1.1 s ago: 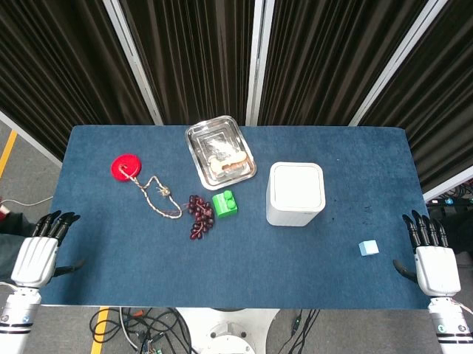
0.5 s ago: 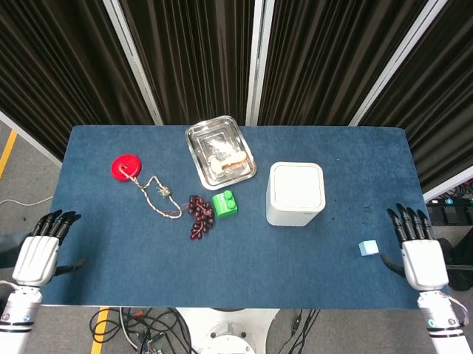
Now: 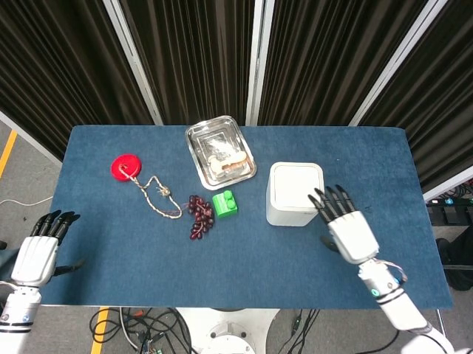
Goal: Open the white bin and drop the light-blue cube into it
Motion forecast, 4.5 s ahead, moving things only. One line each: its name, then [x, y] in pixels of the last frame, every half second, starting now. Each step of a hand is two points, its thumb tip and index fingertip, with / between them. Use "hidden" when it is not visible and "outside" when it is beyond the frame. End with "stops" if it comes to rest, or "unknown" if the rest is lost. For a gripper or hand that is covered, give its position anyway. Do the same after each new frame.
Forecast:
light-blue cube: hidden [368, 248] [368, 248] [368, 248] [368, 248] [368, 248] [370, 232] [334, 193] [293, 187] [292, 194]
right robot hand: [321, 237]/[309, 195] [301, 235]/[287, 195] [303, 233]/[291, 192] [355, 245]/[350, 200] [367, 259]/[357, 224] [368, 259]/[360, 236] [365, 240]/[364, 221] [334, 206]/[333, 180] [325, 215]/[327, 172] [387, 261]/[393, 218]

